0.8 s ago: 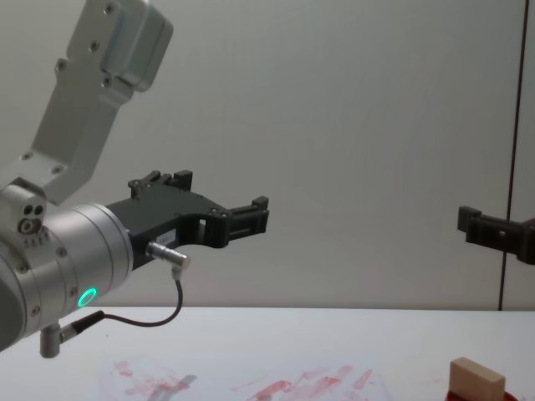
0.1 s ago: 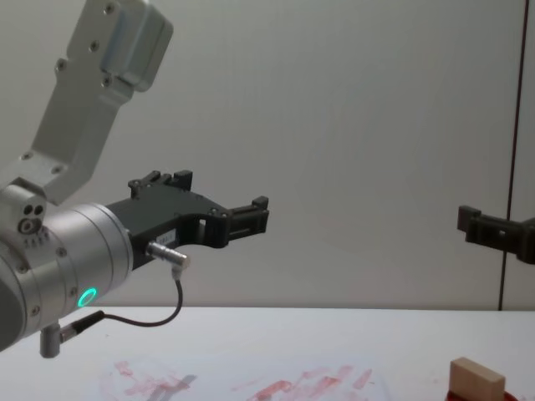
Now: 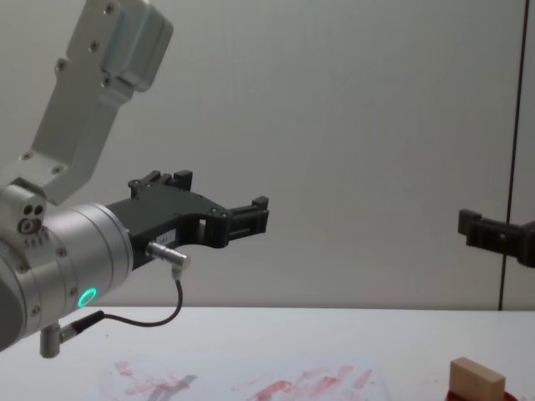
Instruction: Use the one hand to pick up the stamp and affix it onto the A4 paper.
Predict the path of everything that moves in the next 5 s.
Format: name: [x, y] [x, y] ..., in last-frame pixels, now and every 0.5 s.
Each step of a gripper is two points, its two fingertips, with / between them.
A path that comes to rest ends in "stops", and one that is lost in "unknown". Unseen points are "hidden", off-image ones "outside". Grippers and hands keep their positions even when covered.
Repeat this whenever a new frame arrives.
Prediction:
wooden block stamp: [476, 383] [476, 383] [476, 383] [476, 383] [476, 383] [459, 366] [438, 346] [408, 358] [387, 388] [385, 399] hidden
right gripper: [466, 221]/[533, 203] [469, 273]/[533, 253] [469, 328]/[532, 305] [462, 362]/[521, 338] [462, 385]/[500, 367] [449, 372]/[477, 358] [431, 350]/[455, 340] [405, 363]/[426, 353] [385, 385]/[406, 374] outside outside

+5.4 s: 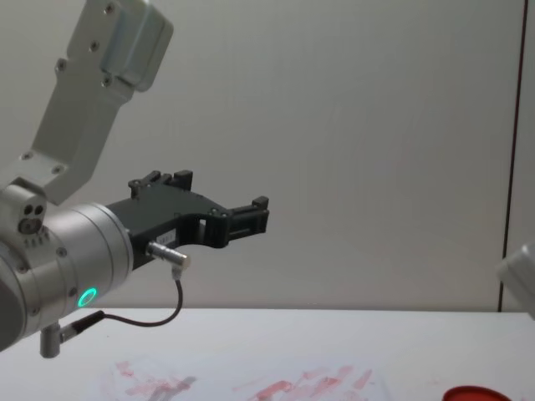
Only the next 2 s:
wooden block stamp: hidden hidden [454, 334] [473, 365] [489, 389]
right gripper: outside outside [449, 337]/[472, 327] [467, 364]/[495, 349] [481, 385]/[513, 366]

